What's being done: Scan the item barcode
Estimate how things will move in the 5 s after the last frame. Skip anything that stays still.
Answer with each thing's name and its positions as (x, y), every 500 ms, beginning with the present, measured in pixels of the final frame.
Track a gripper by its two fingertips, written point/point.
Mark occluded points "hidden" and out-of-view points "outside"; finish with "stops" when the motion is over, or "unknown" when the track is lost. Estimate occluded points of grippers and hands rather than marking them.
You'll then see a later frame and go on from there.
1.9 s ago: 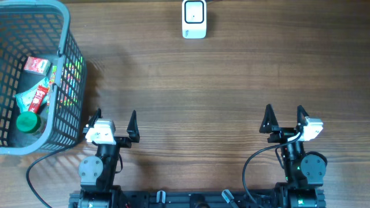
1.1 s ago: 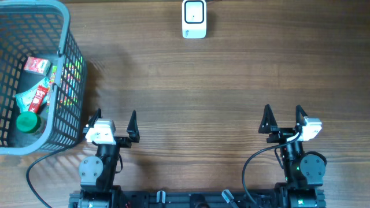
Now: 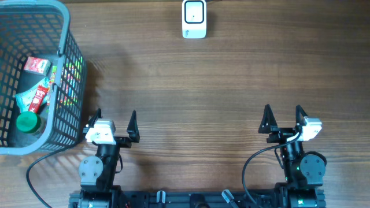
robot's left gripper: (102, 109)/(133, 111) (102, 109)/(133, 111) (102, 109)/(133, 111) (102, 109)/(133, 111) (102, 109)/(133, 111) (103, 110)/(132, 110) (110, 107)/(137, 108) (116, 106)/(143, 110) (116, 78)/(144, 80) (108, 55)/(139, 56) (8, 55)/(28, 27)

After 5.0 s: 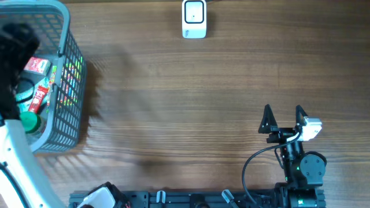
green-lidded jar: (30, 124) (30, 124) (30, 124) (30, 124) (30, 124) (30, 124) (10, 80) hidden (202, 102) (211, 103) (224, 103)
robot's left gripper: (8, 55)/(28, 27) (15, 114)/(25, 80) (16, 136)/(21, 106) (26, 141)/(31, 113) (31, 142)/(36, 117) (27, 135)/(31, 119) outside/(4, 67) (132, 73)/(144, 53) (198, 108)/(202, 91) (210, 112)/(214, 96) (224, 112)/(233, 87)

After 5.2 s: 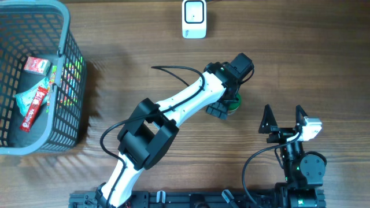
Haribo candy bag: (64, 86) (64, 86) (64, 86) (64, 86) (64, 86) (62, 85) (28, 69) (102, 81) (156, 102) (156, 113) (156, 114)
red Nescafe stick sachet: (34, 109) (34, 109) (34, 109) (34, 110) (34, 111) hidden (35, 114) hidden (40, 119) stops
robot's left gripper: (221, 113)/(234, 90) (206, 99)/(226, 75) (55, 64)/(64, 24) (22, 111)/(20, 78) (58, 117)/(59, 89) (69, 98)/(69, 98) (4, 73)/(4, 73) (108, 82)/(108, 82) (159, 106)/(159, 106) (142, 117)/(163, 100) (114, 68)/(140, 45)

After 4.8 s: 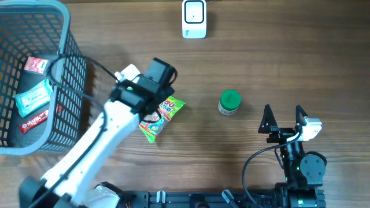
robot's left gripper: (137, 108)/(161, 89) (10, 61)/(30, 22) (30, 112)/(34, 82) (47, 128)/(51, 105) (50, 126)/(51, 106) (48, 128)/(50, 103) (57, 125)/(57, 120) (52, 125)/(52, 99) (53, 122)/(53, 114) (48, 133)/(50, 108) (44, 137)/(45, 111)

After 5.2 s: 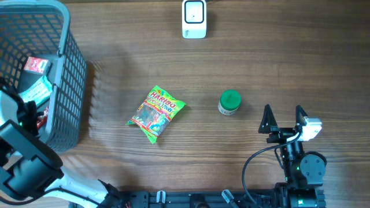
red Nescafe stick sachet: (40, 121) (40, 120) (30, 97) (62, 55) (176, 89) (202, 115) (201, 118) stops
teal wipes packet: (34, 94) (34, 94) (34, 94) (34, 95) (34, 95) (34, 95) (34, 95) (34, 95) (34, 95) (34, 95) (58, 81)
robot's left gripper: (35, 145)/(33, 119) (35, 135)/(35, 135) (10, 99)/(10, 99) (64, 37)/(64, 37) (179, 85)/(179, 85) (181, 104)/(203, 101) (51, 55)/(79, 24) (8, 114)/(6, 79) (38, 118)/(36, 90) (37, 99)/(37, 97) (15, 76)/(15, 75)

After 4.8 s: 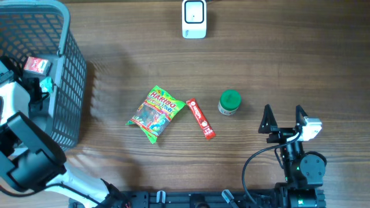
green-lidded jar: (230, 102) (230, 102) (230, 102) (231, 102) (237, 102) stops
teal wipes packet: (35, 94) (85, 66) (187, 72) (208, 98) (214, 102) stops
small pink tissue pack: (37, 65) hidden (37, 65) (37, 65) (37, 65) hidden (37, 65) hidden hidden hidden (36, 42)
robot's left gripper: (35, 96)/(35, 96) (11, 57)/(11, 57) (176, 68)/(176, 68) (204, 93)/(204, 93) (199, 96)/(225, 96) (76, 44)/(104, 25) (23, 82)/(31, 54) (39, 81)/(45, 56) (38, 77)/(44, 52) (44, 68)/(44, 67) (41, 50)/(41, 50)

